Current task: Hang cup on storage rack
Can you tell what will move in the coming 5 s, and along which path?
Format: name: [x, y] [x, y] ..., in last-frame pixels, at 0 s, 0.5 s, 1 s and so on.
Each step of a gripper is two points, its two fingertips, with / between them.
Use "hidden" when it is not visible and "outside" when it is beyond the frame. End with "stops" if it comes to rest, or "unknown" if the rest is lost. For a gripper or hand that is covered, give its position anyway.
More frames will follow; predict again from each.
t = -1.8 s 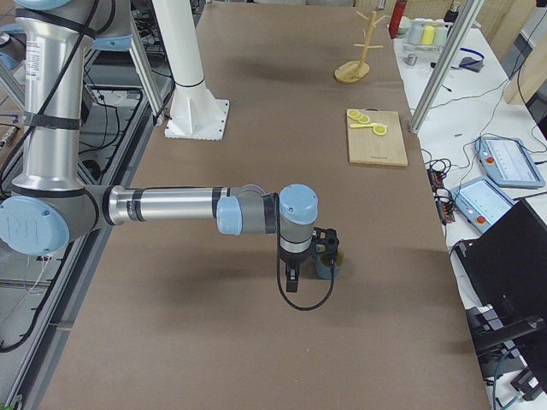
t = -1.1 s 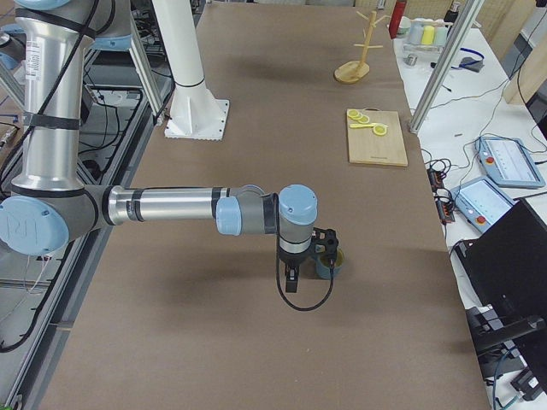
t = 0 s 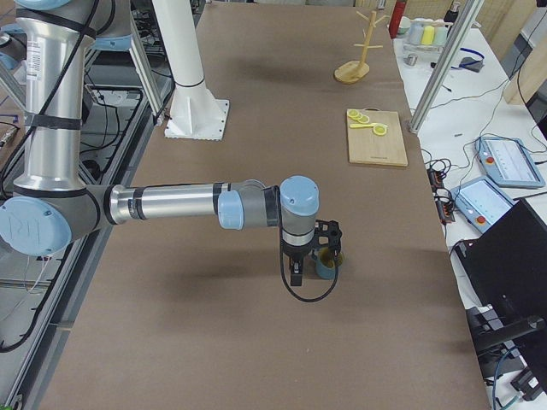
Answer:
blue cup with yellow interior: [328, 263] [328, 263] [328, 263] [328, 263] [328, 263] [328, 263] [328, 263] [329, 259] [332, 252] [335, 244] [337, 224]
robot's right gripper: [295, 254]/[295, 283] [313, 231]/[318, 259] [322, 243]/[330, 270] [333, 243]/[341, 269] [331, 245]/[339, 269] [333, 247]/[340, 272] [327, 256]/[333, 280] [329, 260]/[333, 278] [331, 266]/[332, 272] [335, 260]/[336, 261] [343, 230]/[343, 231]

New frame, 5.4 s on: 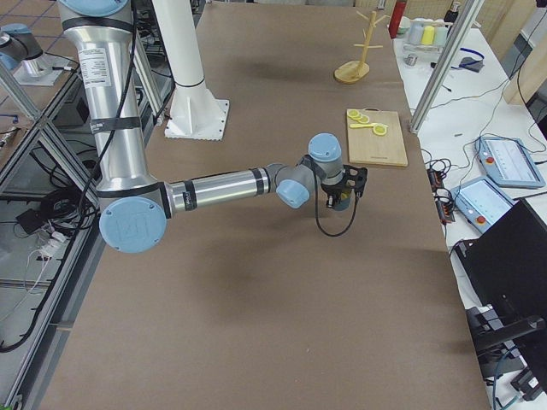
blue cup with yellow interior: [339, 196] [327, 167] [315, 138] [305, 116] [300, 109] stops
robot's left gripper: outside outside outside outside outside outside outside outside outside/[312, 0] [320, 12]/[310, 18] [320, 32]/[310, 38]
robot's right gripper: [337, 201]/[337, 202] [327, 165]/[327, 165] [311, 135]/[311, 136] [295, 115]/[295, 115] [294, 99]/[293, 99] [291, 97]/[287, 98] [295, 91]/[285, 96] [308, 104]/[295, 114] [323, 129]/[315, 143] [335, 160]/[332, 177] [341, 198]/[343, 219]

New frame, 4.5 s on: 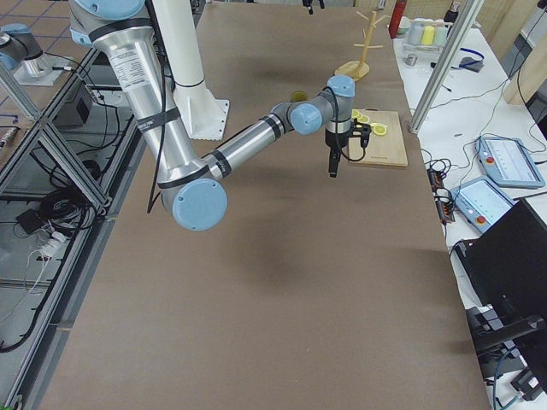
robot's left gripper: [320, 11]/[310, 17] [320, 32]/[310, 37] [320, 49]/[310, 55] [314, 66]/[304, 74] [308, 82]/[298, 90] [308, 88]/[298, 97] [304, 92]/[295, 100] [301, 97]/[295, 101] stops
robot's right gripper: [335, 159]/[332, 176] [341, 196]/[343, 217] [332, 237]/[336, 264] [321, 252]/[324, 280] stops

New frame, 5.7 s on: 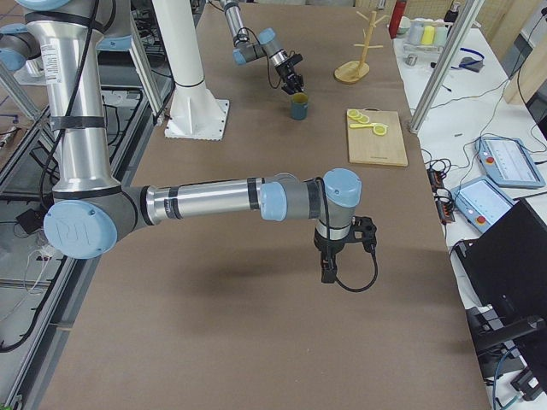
blue cup with yellow interior: [298, 105] [299, 105] [299, 105] [299, 105] [300, 104] [307, 98] [320, 83] [333, 66] [346, 50] [362, 43] [370, 38]
robot's left gripper: [302, 99]/[298, 102] [307, 99]/[304, 102] [309, 100]/[306, 103] [307, 101]/[305, 103] [307, 101]/[306, 102] [310, 98]/[310, 99] [312, 93]/[312, 93] [324, 79]/[324, 78] [337, 67]/[338, 66] [351, 61]/[351, 60] [366, 50]/[367, 49]
robot's right gripper: [322, 252]/[325, 280] [322, 251]/[326, 280] [323, 251]/[327, 279] [323, 251]/[327, 279] [323, 251]/[326, 279] [320, 255]/[323, 283] [318, 258]/[320, 287] stops

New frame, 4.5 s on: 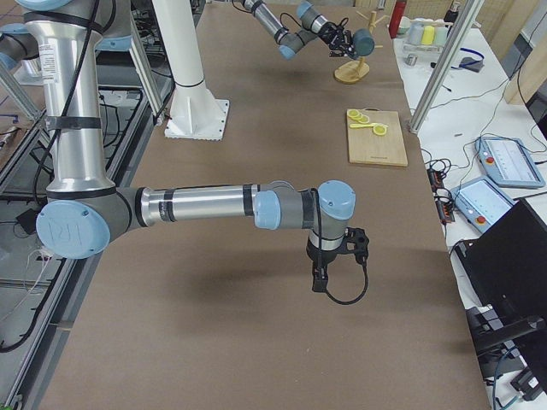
blue cup with yellow interior: [362, 43] [370, 38] [378, 33] [375, 34] [375, 31] stops
robot's left gripper: [350, 61]/[350, 60] [366, 50]/[367, 49] [366, 49]/[367, 48] [365, 49]/[365, 49] [365, 46]/[366, 45] [365, 44]/[365, 43] stops

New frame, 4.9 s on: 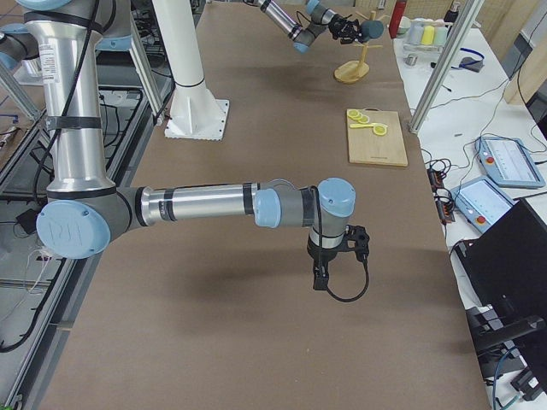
robot's left gripper: [361, 45]/[361, 44] [361, 44]/[362, 43] [358, 48]/[364, 40] [353, 50]/[364, 34] [346, 44]/[357, 28] [339, 35]/[350, 18] [325, 33]/[334, 14] [318, 35]/[320, 20] [318, 35]/[312, 25] [314, 36]/[303, 32] [315, 33]/[302, 32]

